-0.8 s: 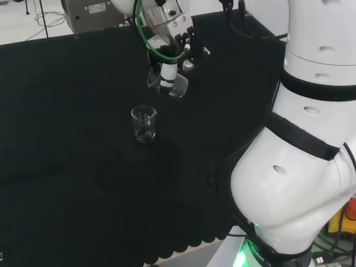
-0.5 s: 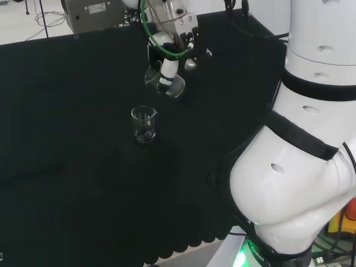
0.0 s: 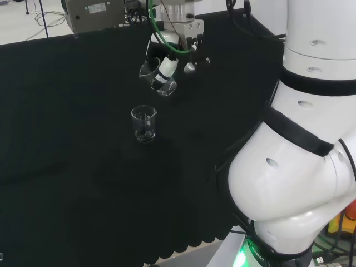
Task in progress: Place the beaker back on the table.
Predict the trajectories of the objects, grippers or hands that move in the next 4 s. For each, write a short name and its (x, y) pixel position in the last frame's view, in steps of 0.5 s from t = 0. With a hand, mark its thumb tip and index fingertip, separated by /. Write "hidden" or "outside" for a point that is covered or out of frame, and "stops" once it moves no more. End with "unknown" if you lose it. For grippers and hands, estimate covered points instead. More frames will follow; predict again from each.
clear glass beaker: (158, 77) (152, 82) (148, 85) (146, 87) (147, 90) (148, 92) stops
five-fingered robot hand: (155, 88)/(149, 66) (149, 91)/(145, 69) (145, 94)/(141, 73) (142, 95)/(140, 75) (142, 98)/(141, 78) (144, 99)/(143, 80) (146, 101)/(145, 81) (148, 100)/(146, 80) (150, 97)/(145, 75)

